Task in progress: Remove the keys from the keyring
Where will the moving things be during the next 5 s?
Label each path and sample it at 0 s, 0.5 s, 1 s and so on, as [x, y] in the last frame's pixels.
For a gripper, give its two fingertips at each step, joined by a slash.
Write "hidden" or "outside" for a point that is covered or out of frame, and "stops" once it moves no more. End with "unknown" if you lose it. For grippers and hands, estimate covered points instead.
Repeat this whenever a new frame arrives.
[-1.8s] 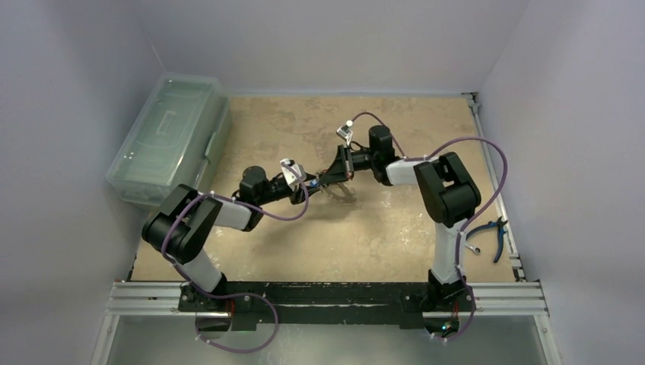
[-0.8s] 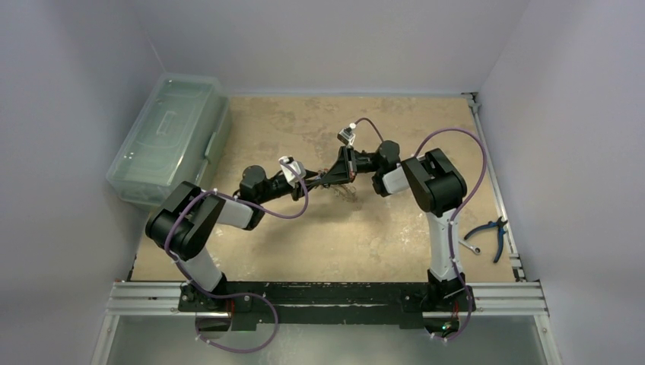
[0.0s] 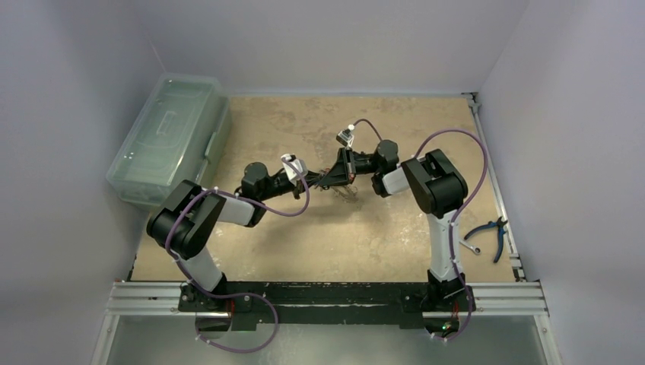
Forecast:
metal keyring with keys and blue tags: [336, 186] [336, 185] [335, 183] [335, 181] [335, 181] [337, 180] [339, 179] [342, 181] [342, 185] [341, 191] [344, 200]
robot's left gripper: [323, 175]/[323, 176] [320, 176]/[321, 177] [320, 178]/[321, 179] [321, 181]/[321, 182] [320, 182]/[321, 183] [320, 180]/[320, 181] [322, 176]/[323, 177] [324, 179]/[325, 180] [323, 184]/[327, 191] [310, 183]/[310, 196] [319, 185]/[309, 206]
robot's right gripper: [319, 183]/[319, 184] [323, 175]/[323, 175] [328, 182]/[328, 182] [328, 187]/[328, 187] [326, 188]/[326, 188] [326, 188]/[326, 188] [327, 185]/[327, 185] [324, 191]/[324, 191] [332, 194]/[332, 194] [344, 194]/[344, 194] [359, 208]/[359, 207]

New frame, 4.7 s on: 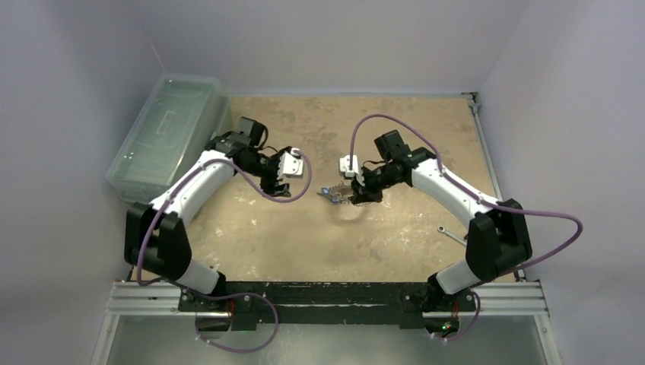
metal keyring with keys and blue tags: [341, 195] [348, 205] [348, 207] [348, 207] [347, 208] [344, 209] [343, 212] [343, 218] stops
robot's left gripper: [295, 173]/[292, 195] [343, 201]/[336, 211] [362, 203]/[356, 210] [359, 209]/[353, 216] [358, 214]/[352, 220] [358, 217]/[357, 218] [351, 209]/[350, 210] [345, 197]/[344, 201] [355, 204]/[351, 216] [359, 209]/[355, 221] [362, 215]/[359, 222]
robot's right gripper: [351, 202]/[351, 201] [360, 212]/[360, 211] [359, 212]/[359, 212] [360, 212]/[360, 212] [360, 213]/[360, 213] [361, 214]/[361, 214] [362, 210]/[362, 210] [363, 211]/[363, 210] [361, 209]/[361, 209] [362, 212]/[362, 212] [363, 214]/[363, 214]

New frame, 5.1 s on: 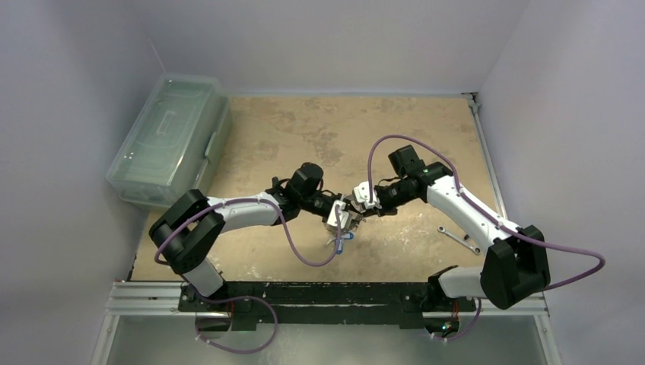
robot's left gripper: [362, 216]/[360, 222] [363, 218]/[363, 219] [354, 210]/[354, 211] [345, 204]/[345, 209] [350, 202]/[349, 215] [360, 203]/[359, 216] [362, 209]/[362, 211] [354, 198]/[354, 200] [353, 197]/[353, 198] stops
robot's right gripper: [363, 214]/[363, 214] [364, 216]/[364, 216] [365, 205]/[365, 205] [361, 204]/[361, 203] [362, 204]/[362, 204] [362, 207]/[362, 207] [362, 209]/[361, 209] [365, 200]/[365, 200] [357, 198]/[357, 197] [358, 209]/[355, 195] [357, 201]/[355, 190]

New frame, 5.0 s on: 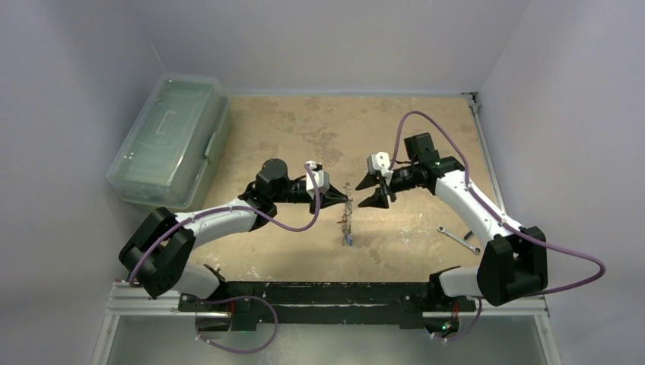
robot's left gripper: [348, 198]/[348, 199] [347, 195]/[347, 197] [347, 196]/[347, 197] [346, 194]/[346, 196] [339, 187]/[338, 201] [343, 200]/[342, 210] [346, 205]/[346, 207] [345, 202]/[345, 204] [346, 198]/[347, 199] [347, 195]/[347, 196] [346, 192]/[347, 193]
robot's right gripper: [358, 204]/[356, 189] [354, 204]/[353, 198] [349, 203]/[348, 196] [347, 199]/[347, 199] [347, 200]/[347, 200] [347, 200]/[347, 200] [347, 198]/[347, 198] [347, 201]/[346, 192] [358, 189]/[357, 183] [350, 202]/[348, 196] [354, 198]/[353, 187]

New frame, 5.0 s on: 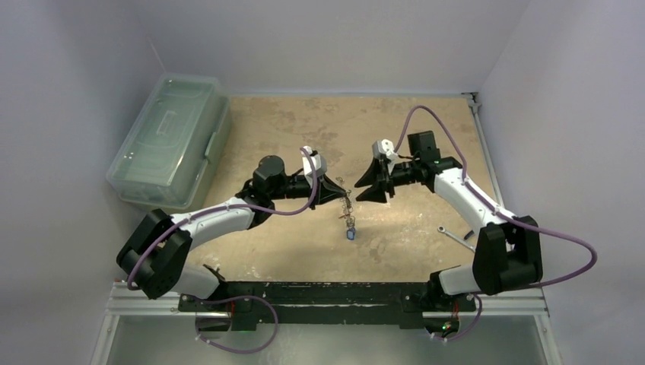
robot's left gripper: [346, 192]/[347, 193] [344, 190]/[345, 191] [345, 191]/[345, 192] [345, 191]/[345, 192] [342, 193]/[343, 196] [338, 191]/[337, 200] [343, 195]/[342, 200] [342, 187]/[342, 189] [344, 186]/[344, 187] [343, 185]/[343, 186] [333, 184]/[333, 198]
robot's right gripper: [356, 198]/[355, 186] [358, 207]/[356, 197] [350, 203]/[347, 192] [344, 199]/[343, 193] [345, 196]/[345, 196] [344, 199]/[344, 199] [343, 200]/[343, 200] [347, 200]/[345, 187] [345, 195]/[344, 188] [344, 192]/[344, 192] [342, 199]/[342, 199]

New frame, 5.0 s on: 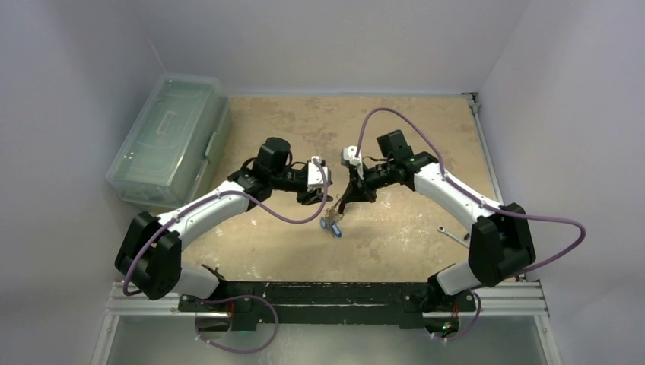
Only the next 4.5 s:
robot's left gripper: [333, 184]/[333, 198] [342, 197]/[340, 206] [342, 191]/[337, 203] [343, 201]/[340, 208] [341, 212]/[340, 213] [339, 198]/[339, 199] [342, 193]/[342, 194] [339, 187]/[339, 188] [337, 190]/[337, 191] [338, 194]/[338, 195]
robot's right gripper: [342, 200]/[342, 200] [341, 200]/[341, 200] [342, 206]/[342, 206] [340, 207]/[340, 207] [340, 209]/[340, 209] [348, 201]/[347, 192] [344, 198]/[344, 187] [344, 190]/[344, 189] [338, 205]/[338, 194] [347, 196]/[346, 190]

